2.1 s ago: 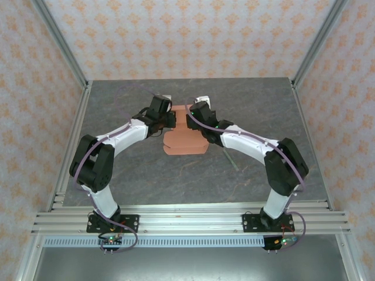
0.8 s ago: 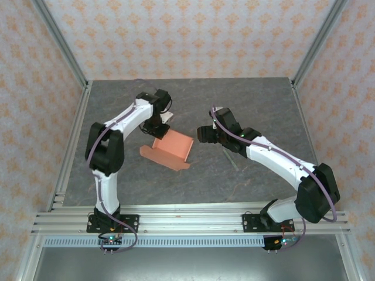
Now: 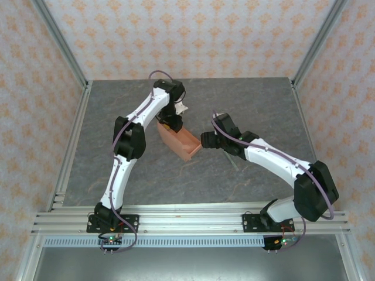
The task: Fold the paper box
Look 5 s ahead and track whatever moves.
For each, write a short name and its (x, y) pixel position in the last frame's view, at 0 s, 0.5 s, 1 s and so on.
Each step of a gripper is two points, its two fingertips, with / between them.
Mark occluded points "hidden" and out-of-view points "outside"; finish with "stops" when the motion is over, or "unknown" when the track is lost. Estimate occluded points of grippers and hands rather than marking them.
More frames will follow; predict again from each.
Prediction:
salmon paper box: (179, 142) (179, 142) (180, 141) (182, 139) (185, 134) (185, 134) (184, 134) (180, 135) (180, 135) (184, 134) (190, 133)
robot's left gripper: (169, 128)/(175, 132) (149, 99)/(158, 100) (136, 150)/(143, 148) (160, 145)/(166, 143) (163, 129)/(168, 127) (149, 143)/(156, 140) (151, 153)/(158, 151) (154, 155)/(160, 152) (156, 154)/(162, 151) (166, 144)/(172, 141) (170, 136)/(178, 134)
robot's right gripper: (205, 138)/(221, 136) (205, 133)/(219, 132) (203, 136)/(215, 135) (201, 147)/(212, 146) (202, 147)/(213, 146) (207, 126)/(216, 127) (200, 128)/(206, 129) (197, 143)/(202, 144) (196, 140)/(203, 142) (216, 140)/(226, 141) (226, 150)/(238, 151)

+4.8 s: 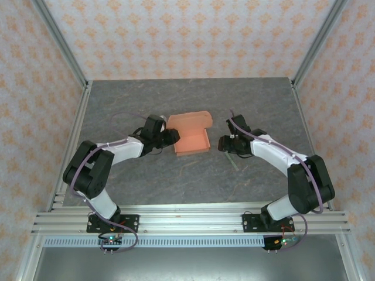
grey-green pen: (231, 160) (231, 160) (230, 160) (226, 162) (204, 143) (191, 138) stops
robot's left gripper: (172, 139)/(178, 136) (166, 138)/(174, 136) (159, 140)/(168, 137) (153, 143)/(163, 140) (144, 148)/(154, 144) (141, 146)/(152, 142) (140, 147)/(151, 143) (140, 148)/(151, 143) (141, 147)/(155, 141) (144, 145)/(158, 139) (142, 136)/(157, 129)
robot's right gripper: (222, 146)/(234, 148) (226, 155)/(236, 156) (226, 160)/(231, 161) (225, 161)/(226, 161) (202, 141)/(203, 140) (191, 139)/(191, 137) (190, 144)/(191, 142) (191, 143)/(192, 138) (192, 137)/(199, 130) (216, 136)/(231, 137) (212, 134)/(226, 137)

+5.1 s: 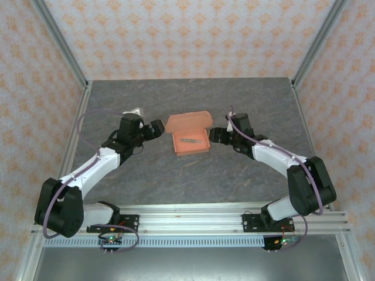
grey-green pen: (192, 140) (192, 140) (192, 140) (191, 140) (191, 137) (190, 135) (190, 133) (189, 139) hidden hidden hidden
robot's left gripper: (145, 130)/(160, 125) (154, 125)/(170, 128) (161, 116)/(174, 121) (166, 122)/(172, 125) (169, 124)/(171, 125) (170, 123)/(171, 123) (171, 119)/(171, 119) (171, 119)/(171, 119) (171, 124)/(171, 124) (172, 127)/(172, 127) (172, 130)/(172, 130)
robot's right gripper: (212, 133)/(226, 135) (205, 124)/(216, 119) (203, 120)/(210, 116) (205, 119)/(208, 118) (205, 120)/(207, 119) (205, 120)/(205, 120) (205, 118)/(205, 118) (205, 116)/(205, 116) (204, 120)/(204, 120) (205, 122)/(205, 122) (205, 125)/(205, 125)

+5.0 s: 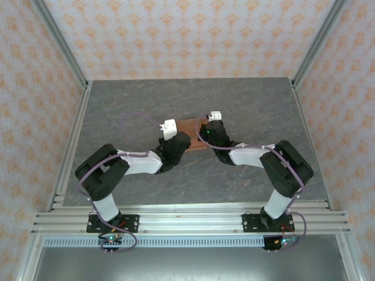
salmon paper box: (190, 135) (189, 135) (189, 133) (189, 136) (188, 140) (187, 141) (187, 142) (186, 142) (185, 142) stops
robot's left gripper: (172, 130)/(172, 130) (172, 130)/(172, 130) (170, 127)/(170, 127) (169, 130)/(169, 130) (169, 133)/(169, 133) (168, 135)/(168, 135) (168, 136)/(168, 136) (168, 136)/(168, 136) (167, 138)/(167, 138) stops
robot's right gripper: (205, 125)/(205, 125) (206, 125)/(206, 125) (204, 121)/(204, 121) (204, 126)/(204, 126) (203, 130)/(203, 130) (203, 131)/(203, 131) (202, 133)/(203, 133) (203, 134)/(203, 134) (202, 136)/(203, 136) (202, 137)/(205, 137) (201, 138)/(208, 139)

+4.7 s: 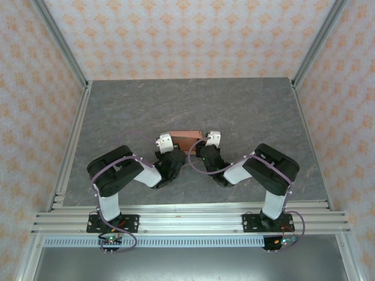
salmon paper box: (184, 143) (182, 143) (179, 141) (176, 139) (176, 139) (175, 139) stops
robot's left gripper: (166, 138)/(166, 138) (164, 139)/(164, 139) (163, 139)/(163, 139) (158, 140)/(158, 140) (158, 140)/(158, 140) (158, 139)/(158, 139) (158, 139)/(158, 139) (158, 141)/(159, 141) (156, 145)/(162, 143) (156, 148)/(167, 148) (154, 151)/(168, 152)
robot's right gripper: (201, 138)/(206, 138) (200, 138)/(209, 139) (197, 141)/(210, 141) (199, 146)/(213, 145) (199, 128)/(214, 127) (184, 113)/(198, 113) (183, 124)/(196, 125) (185, 130)/(198, 130) (185, 131)/(198, 132) stops

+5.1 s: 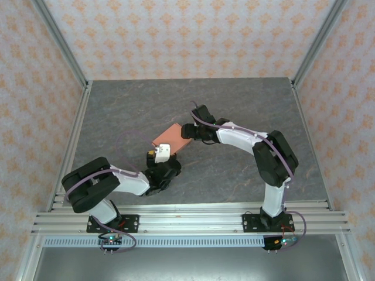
salmon paper box: (172, 139) (172, 141) (172, 141) (172, 142) (173, 142) (176, 143) (176, 143) (176, 142) (176, 142) (186, 143) (186, 143)
robot's left gripper: (154, 152)/(169, 153) (156, 153)/(174, 156) (157, 154)/(175, 159) (156, 155)/(175, 161) (147, 139)/(164, 140) (151, 144)/(168, 146) (151, 143)/(169, 144) (146, 138)/(164, 135) (158, 141)/(170, 138) (170, 144)/(181, 140) (167, 143)/(177, 140)
robot's right gripper: (185, 133)/(197, 134) (184, 133)/(197, 133) (184, 133)/(196, 133) (184, 132)/(196, 133) (184, 132)/(197, 132) (186, 135)/(198, 135) (185, 133)/(198, 133) (190, 135)/(204, 135) (187, 145)/(197, 149) (200, 143)/(208, 148) (199, 143)/(203, 146)

